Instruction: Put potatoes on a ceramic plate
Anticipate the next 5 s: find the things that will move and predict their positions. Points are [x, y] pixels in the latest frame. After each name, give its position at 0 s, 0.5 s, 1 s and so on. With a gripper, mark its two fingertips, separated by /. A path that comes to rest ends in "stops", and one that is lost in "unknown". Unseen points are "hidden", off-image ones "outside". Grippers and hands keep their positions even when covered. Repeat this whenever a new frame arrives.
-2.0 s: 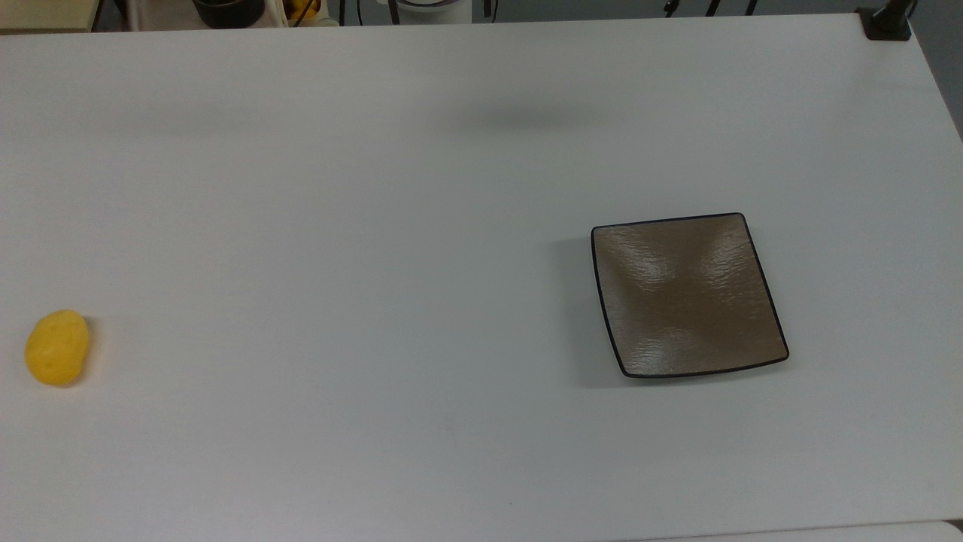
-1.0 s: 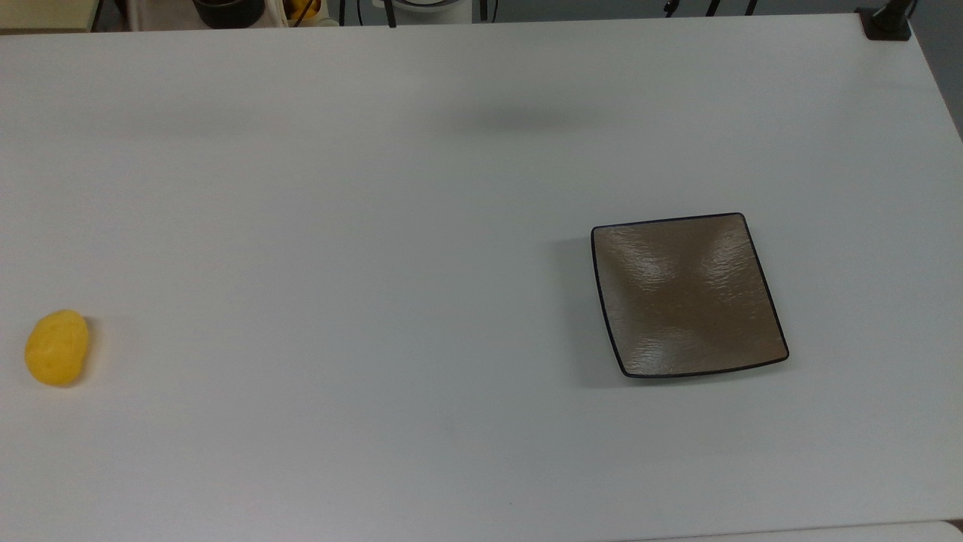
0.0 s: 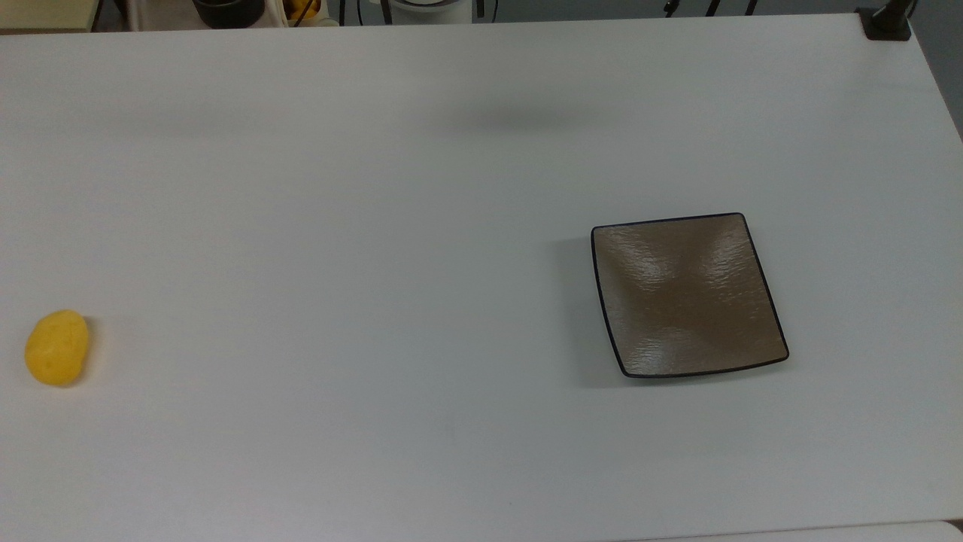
yellow potato: [57, 348] [57, 348] [57, 348] [57, 348] [57, 348] [57, 348] [57, 348] [57, 348] [61, 350] [48, 347] [35, 330]
gripper: [392, 19]/[476, 13] [350, 35]/[434, 27] [267, 94]/[351, 91] [135, 155]/[221, 166] [28, 225]/[111, 247] outside/[70, 301] [1, 312]/[73, 337] [21, 328]/[89, 352] [36, 340]/[90, 359] [30, 345]/[76, 361] [3, 331]/[57, 347]

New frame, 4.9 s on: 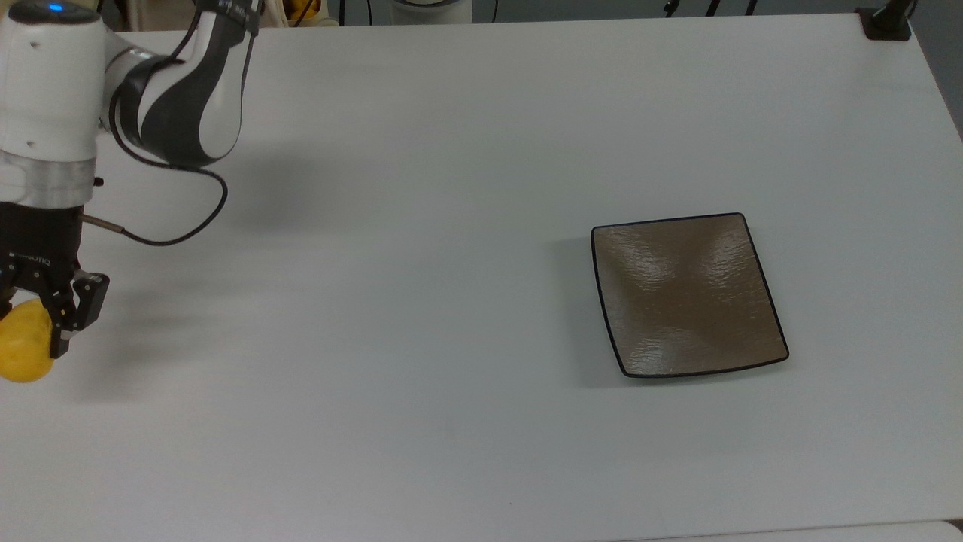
yellow potato: [26, 340] [90, 274] [244, 182] [417, 122] [570, 145] [655, 204] [680, 258] [683, 285] stops
gripper: [1, 336]/[53, 353] [57, 277]/[120, 287] [219, 185]/[284, 184] [393, 134]/[454, 126] [543, 151]/[600, 145] [628, 214]/[681, 211] [662, 268]/[710, 263] [657, 297]/[703, 291] [646, 295]/[714, 286] [609, 246]/[684, 245] [525, 116]/[605, 129]

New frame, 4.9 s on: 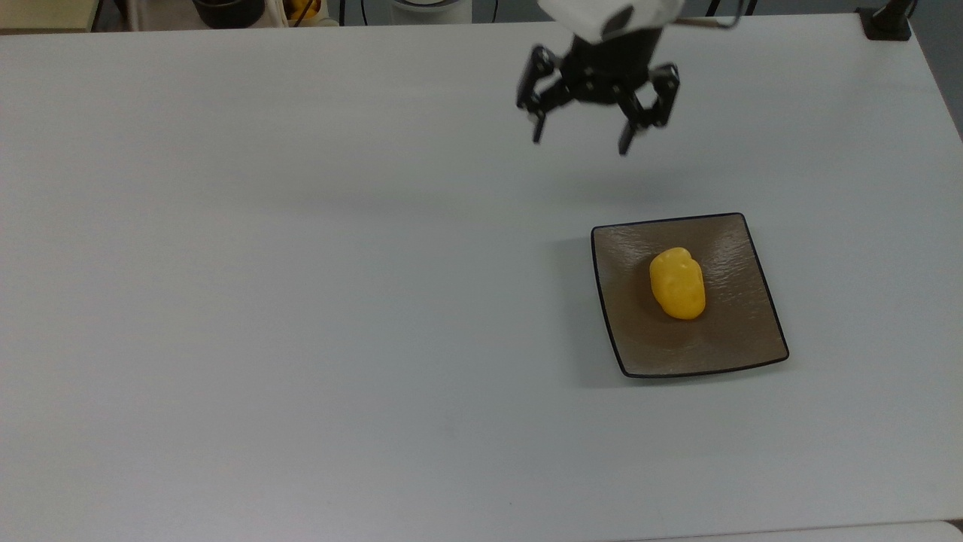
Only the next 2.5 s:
gripper: [539, 139]/[618, 150] [448, 22]/[530, 44] [392, 6]/[474, 18] [349, 15]/[433, 15] [359, 23]/[442, 18] [352, 25]/[436, 21]

